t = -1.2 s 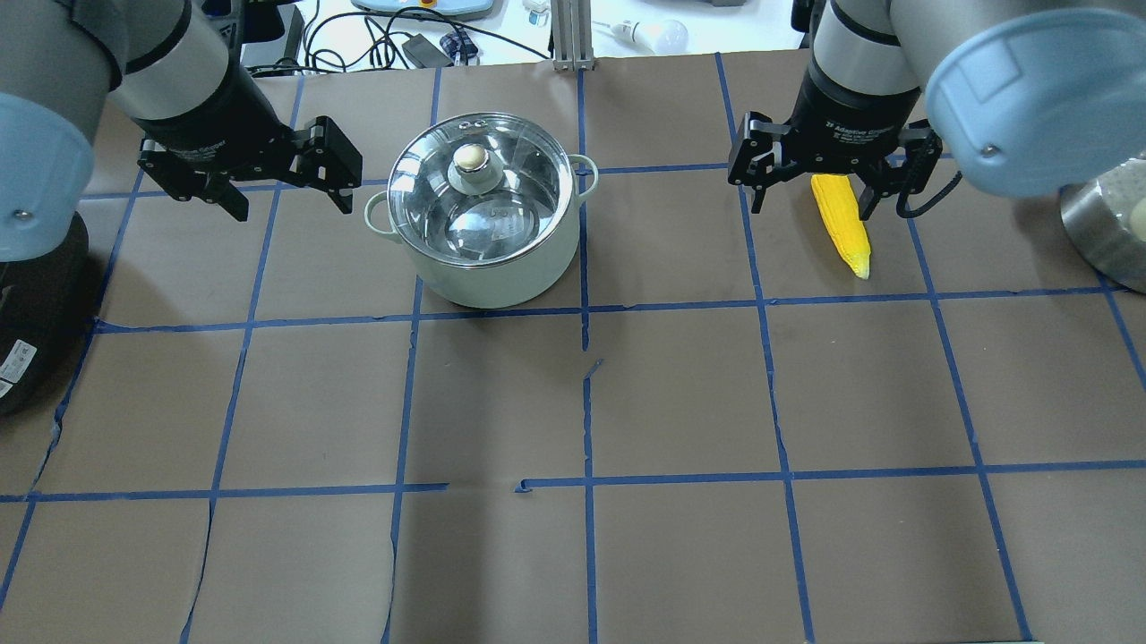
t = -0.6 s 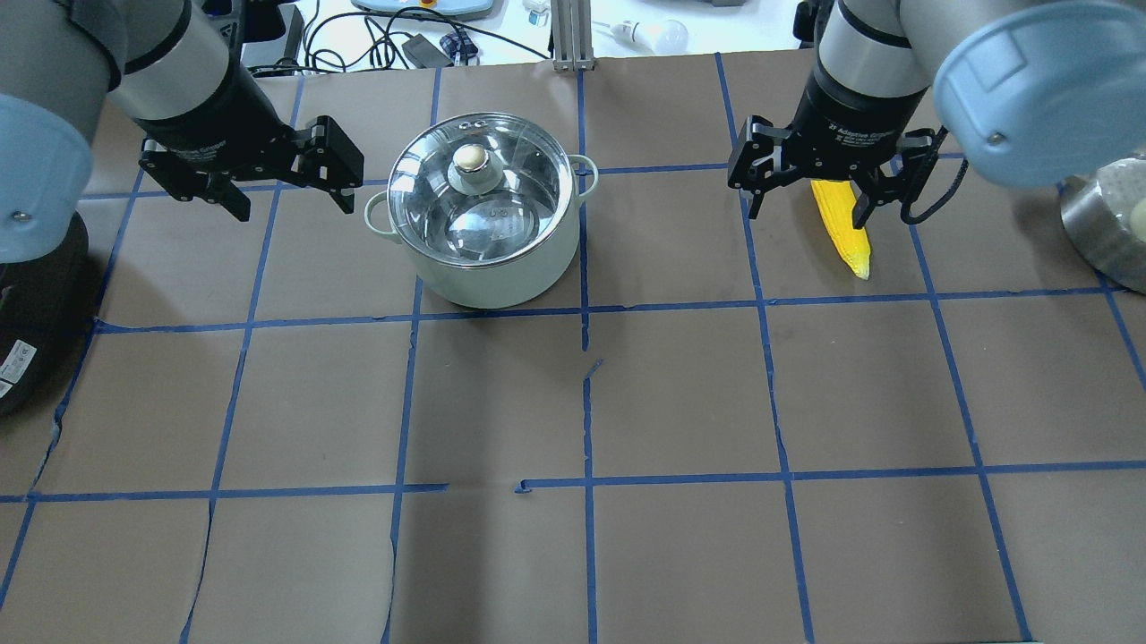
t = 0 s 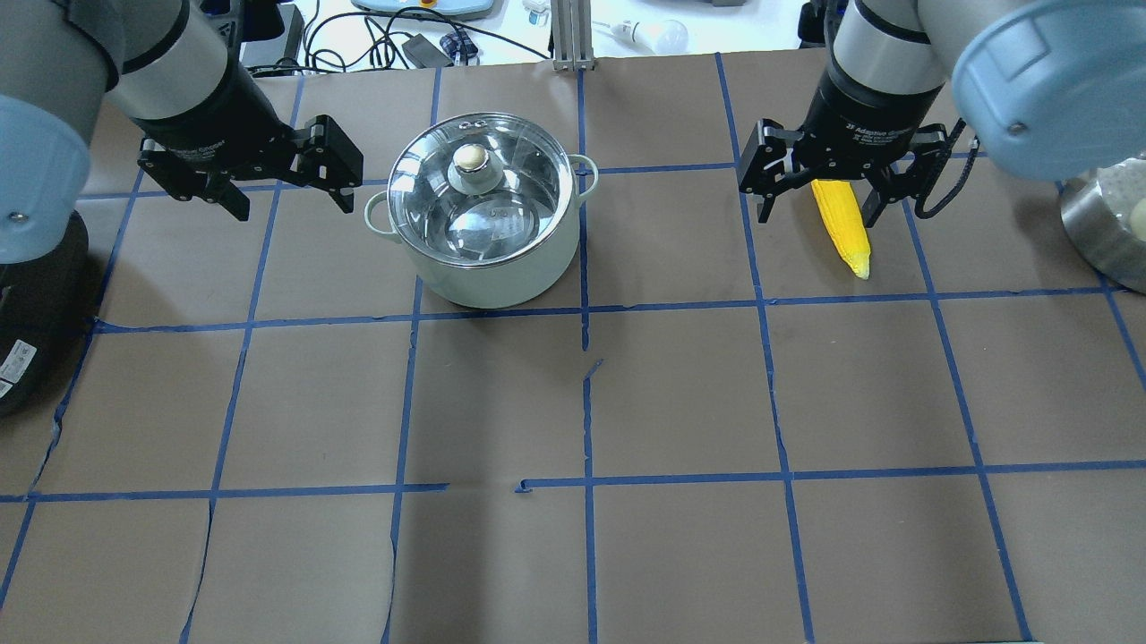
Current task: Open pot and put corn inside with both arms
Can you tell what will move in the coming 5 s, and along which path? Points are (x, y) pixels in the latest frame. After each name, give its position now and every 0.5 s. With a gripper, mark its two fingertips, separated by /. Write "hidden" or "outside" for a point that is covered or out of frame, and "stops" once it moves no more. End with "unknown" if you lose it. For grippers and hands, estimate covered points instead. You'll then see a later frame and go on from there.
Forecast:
robot's left gripper: (252, 213)/(347, 205) (252, 214)/(347, 205) (252, 214)/(347, 206) (252, 214)/(347, 206) (251, 210)/(345, 202) (287, 168)/(372, 159) (361, 141)/(437, 131) (423, 154)/(492, 145) (438, 164)/(504, 156) (448, 166)/(498, 160) (447, 145)/(484, 142)
robot's right gripper: (766, 215)/(861, 220) (757, 214)/(853, 220) (758, 213)/(854, 218) (759, 212)/(854, 217) (762, 209)/(857, 214) (794, 200)/(889, 204) (849, 187)/(935, 187) (855, 183)/(925, 177) (823, 220)/(881, 215) (817, 229)/(865, 226) (827, 218)/(852, 217)

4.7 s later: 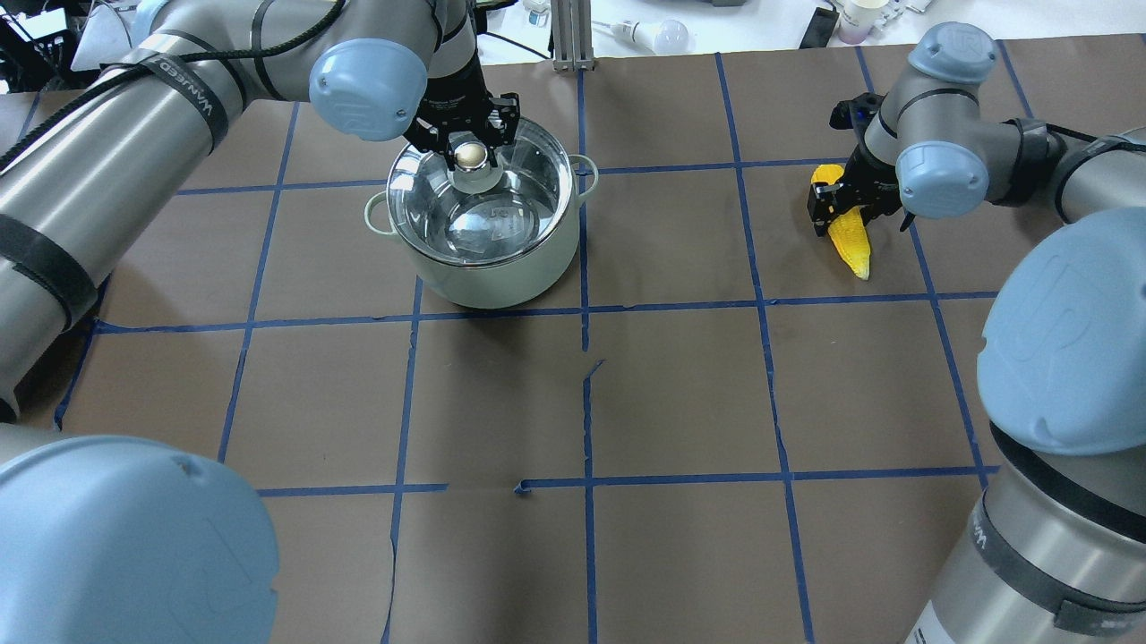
glass pot lid: (480, 186) (444, 161) (315, 177) (222, 248) (244, 298) (261, 308) stops
yellow corn cob: (842, 220) (831, 189) (752, 147) (559, 181) (483, 196) (478, 209) stops
robot's left gripper: (454, 163)/(490, 159) (428, 131)/(466, 127) (282, 150)/(321, 147) (186, 222)/(223, 219) (215, 279)/(249, 276) (233, 289)/(266, 287) (232, 292)/(264, 291) (209, 279)/(265, 278) (193, 206)/(262, 207) (248, 143)/(336, 133) (274, 198)/(371, 186)
robot's right gripper: (821, 228)/(856, 226) (823, 202)/(849, 200) (735, 153)/(760, 154) (555, 175)/(580, 179) (476, 187)/(499, 189) (443, 180)/(504, 176) (464, 150)/(534, 146) (606, 113)/(682, 117) (741, 159)/(828, 165) (779, 239)/(873, 241) (796, 235)/(896, 236)

